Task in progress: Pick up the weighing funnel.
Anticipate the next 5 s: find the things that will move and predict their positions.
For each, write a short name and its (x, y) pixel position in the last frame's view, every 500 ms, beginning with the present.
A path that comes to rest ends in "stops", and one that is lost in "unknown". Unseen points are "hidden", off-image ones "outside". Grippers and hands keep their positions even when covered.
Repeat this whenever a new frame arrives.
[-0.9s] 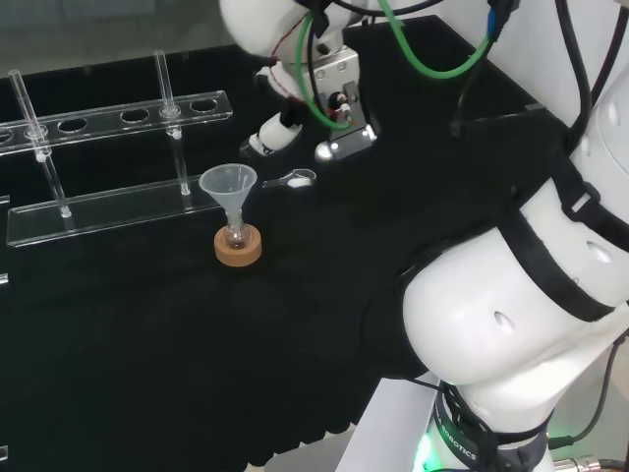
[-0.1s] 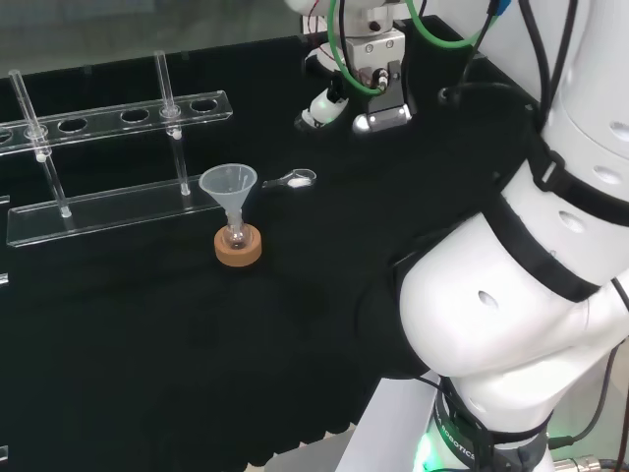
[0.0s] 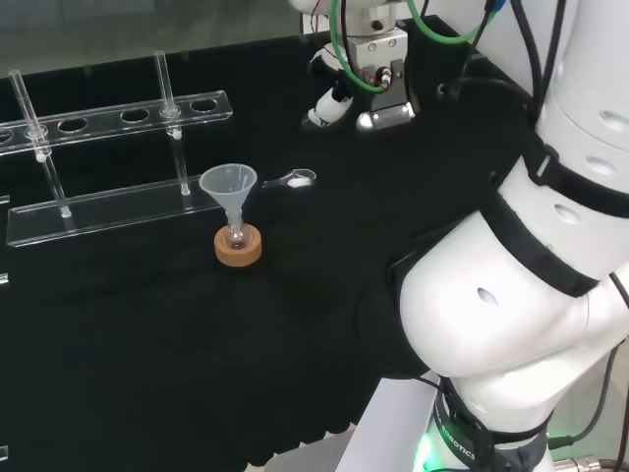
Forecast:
robot's hand: (321, 100) (326, 114) (312, 146) (309, 163) (304, 170) (297, 175) (296, 178) (300, 176) (303, 177) (299, 178) (305, 182)

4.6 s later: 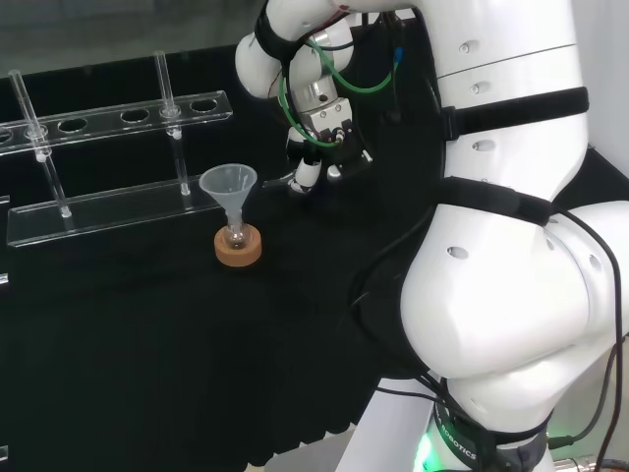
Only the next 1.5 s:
clear glass weighing funnel with white powder: (293, 179) (297, 171) (302, 164) (307, 156)
robot's hand: (298, 179) (308, 184) (311, 172) (322, 161)

